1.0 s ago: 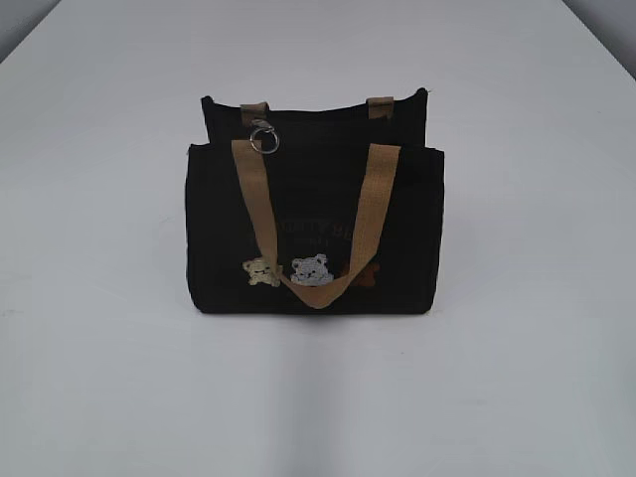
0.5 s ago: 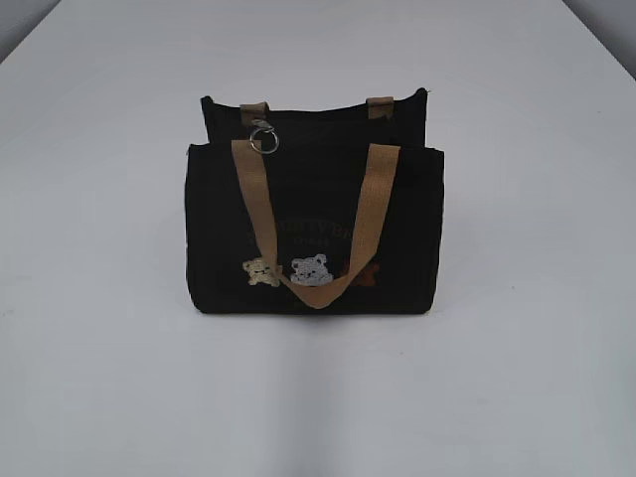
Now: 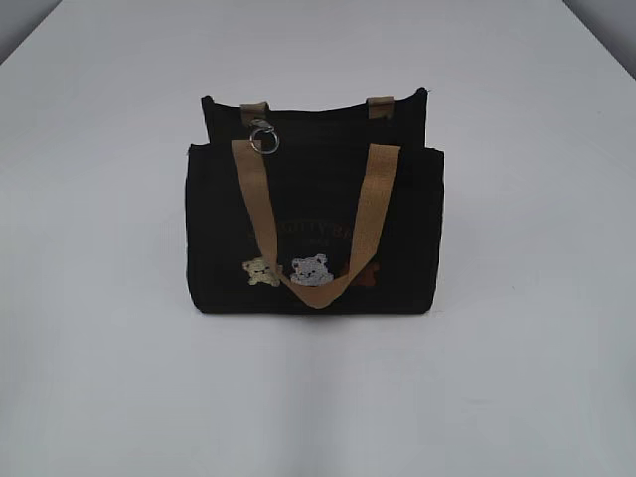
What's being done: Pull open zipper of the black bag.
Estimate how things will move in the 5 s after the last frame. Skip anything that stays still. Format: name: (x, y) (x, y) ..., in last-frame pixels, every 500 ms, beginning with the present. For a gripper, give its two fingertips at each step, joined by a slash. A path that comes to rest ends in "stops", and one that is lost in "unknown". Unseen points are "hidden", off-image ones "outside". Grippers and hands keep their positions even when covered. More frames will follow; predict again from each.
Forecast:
metal ring zipper pull: (263, 137) (263, 137) (263, 137) (263, 137) (263, 136) (263, 136) (263, 137) (266, 136) (253, 130) (252, 125) (252, 122)
robot's left gripper: outside (46, 119)/(66, 128) (149, 207)/(164, 231) (188, 201)/(200, 226) (226, 210)/(228, 214) stops
robot's right gripper: outside outside outside outside outside (361, 76)/(389, 81) (258, 130)/(288, 150) (257, 118)/(287, 145) (242, 143)/(267, 164) (248, 135)/(267, 151) (253, 127)/(271, 143)

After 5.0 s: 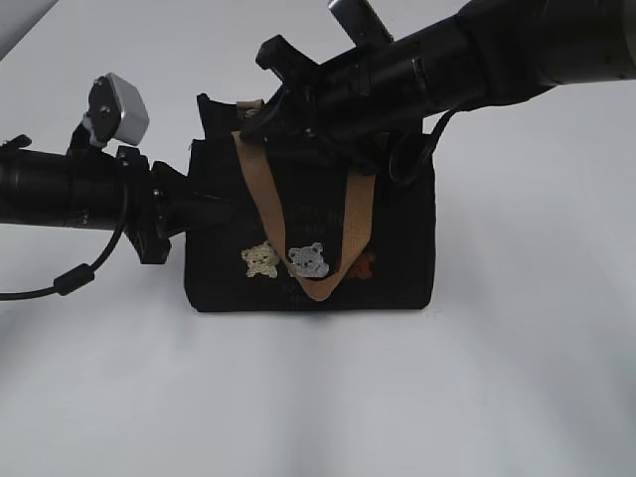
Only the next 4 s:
metal ring zipper pull: (252, 122) (261, 119) (310, 115) (384, 116) (408, 121) (403, 127) stops
robot's left gripper: (228, 208)/(230, 212) (229, 208)/(230, 212) (230, 209)/(232, 213) (229, 210)/(231, 214) (210, 207)/(229, 217) (110, 262)/(131, 264) outside outside outside
robot's right gripper: (253, 127)/(271, 143) (265, 129)/(273, 137) (288, 128)/(288, 128) (422, 105)/(422, 105) (412, 122)/(442, 142) (545, 162)/(593, 166) outside stops

